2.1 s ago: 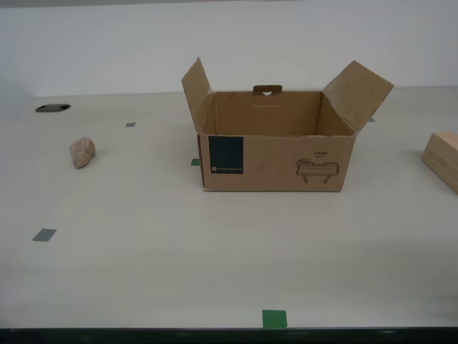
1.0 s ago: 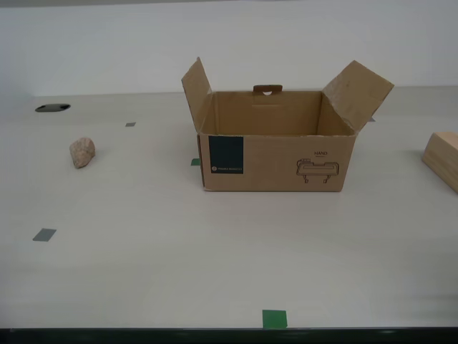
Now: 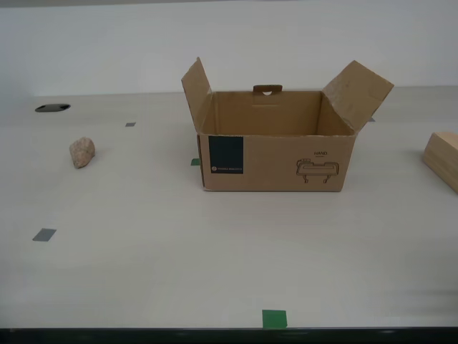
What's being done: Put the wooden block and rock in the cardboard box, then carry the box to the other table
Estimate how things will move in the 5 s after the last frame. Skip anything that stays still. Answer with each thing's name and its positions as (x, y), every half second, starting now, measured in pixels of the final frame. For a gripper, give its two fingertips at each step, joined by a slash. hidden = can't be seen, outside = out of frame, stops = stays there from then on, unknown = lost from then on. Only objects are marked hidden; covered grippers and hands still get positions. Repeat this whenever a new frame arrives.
left gripper: outside outside outside outside (15, 27)/(63, 24) (24, 59)/(70, 58) (24, 69)/(70, 68) (27, 69)/(73, 69) (35, 84)/(78, 84) (47, 113)/(88, 113) (58, 138)/(97, 138)
right gripper: outside outside outside outside outside (444, 62)/(457, 64) (440, 83)/(457, 85) (437, 110)/(457, 112) (438, 120)/(457, 122) (437, 129)/(457, 130) (435, 139)/(457, 140)

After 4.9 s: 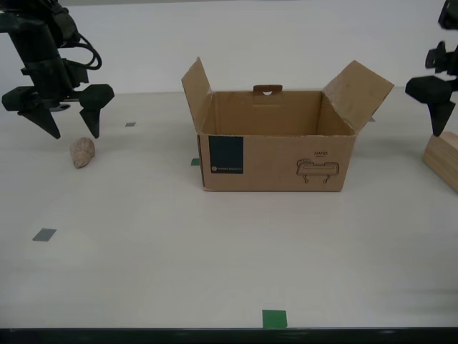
left gripper: (58, 138)/(97, 138) (58, 139)/(97, 138) (59, 138)/(98, 138) (63, 143)/(101, 143) (66, 157)/(104, 157) (67, 159)/(104, 159) (67, 160)/(104, 159) (66, 160)/(103, 160) (69, 160)/(100, 160) (74, 160)/(96, 160) (76, 153)/(91, 153)
right gripper: (437, 136)/(457, 138) (428, 153)/(457, 154) (423, 163)/(457, 163) (422, 163)/(457, 163) (422, 163)/(457, 163) (423, 163)/(457, 163) (423, 163)/(457, 163) (424, 163)/(457, 162) (426, 162)/(457, 160) (429, 162)/(456, 158) (433, 154)/(455, 149)

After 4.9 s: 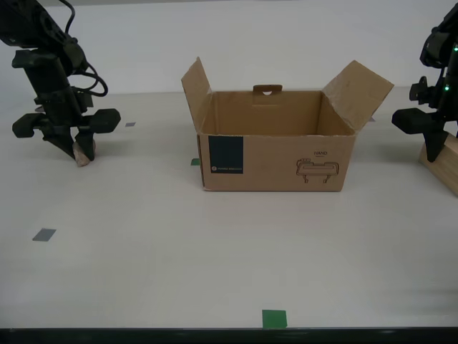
small brown rock: (84, 151) (73, 109) (62, 67) hidden hidden hidden hidden hidden hidden (255, 21) (254, 38)
wooden block: (445, 163) (449, 115) (454, 67) hidden hidden hidden hidden hidden hidden (329, 29) (321, 45)
left gripper: (77, 160)/(92, 160) (67, 118)/(83, 119) (56, 77)/(73, 77) outside outside outside outside outside outside (249, 23)/(265, 25) (246, 41)/(263, 43)
right gripper: (431, 161)/(455, 156) (442, 114)/(457, 110) (454, 67)/(457, 64) outside outside outside outside outside outside outside outside

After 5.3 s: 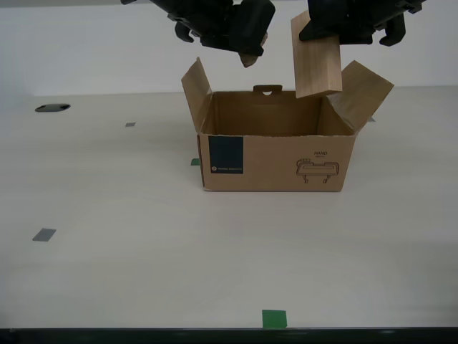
small brown rock: (253, 49) (254, 44) (254, 44) (251, 118) (239, 123) (226, 125) stops
wooden block: (316, 54) (313, 35) (312, 36) (312, 37) (317, 79) (322, 123) stops
left gripper: (245, 52)/(262, 54) (247, 47)/(263, 49) (247, 47)/(263, 49) (248, 46)/(266, 47) (245, 49)/(269, 46) (242, 52)/(272, 44) outside outside outside outside (182, 92)/(215, 75)
right gripper: (300, 38)/(322, 43) (297, 16)/(320, 22) (296, 17)/(320, 24) (296, 17)/(320, 24) (293, 18)/(322, 28) (290, 18)/(325, 32) outside outside outside outside (362, 58)/(400, 72)

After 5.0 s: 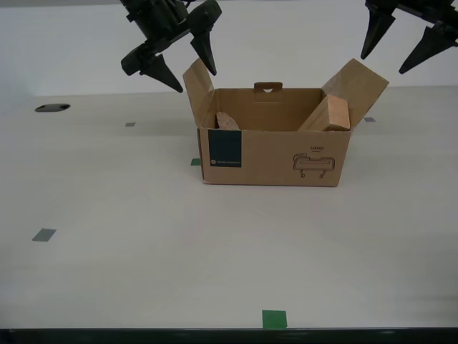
small brown rock: (228, 125) (228, 125) (228, 125) (227, 125) (225, 124) (223, 116) (223, 102) (223, 89) stops
wooden block: (322, 124) (322, 124) (322, 124) (322, 124) (319, 123) (317, 118) (314, 99) (301, 81) (255, 87) stops
open cardboard box: (274, 132) (274, 132) (274, 132) (273, 132) (270, 131) (269, 124) (271, 108) (275, 93) (279, 87) stops
left gripper: (182, 92)/(215, 75) (186, 97)/(219, 81) (191, 103)/(222, 87) (195, 105)/(223, 91) (200, 100)/(212, 94) (201, 90)/(206, 88) (198, 77)/(203, 75) (196, 65)/(201, 63) stops
right gripper: (362, 58)/(400, 72) (348, 70)/(384, 84) (334, 82)/(368, 95) (327, 88)/(355, 98) (328, 90)/(340, 95) (328, 85)/(333, 87) (331, 63)/(336, 66) (335, 38)/(340, 40) (339, 29)/(344, 32) stops

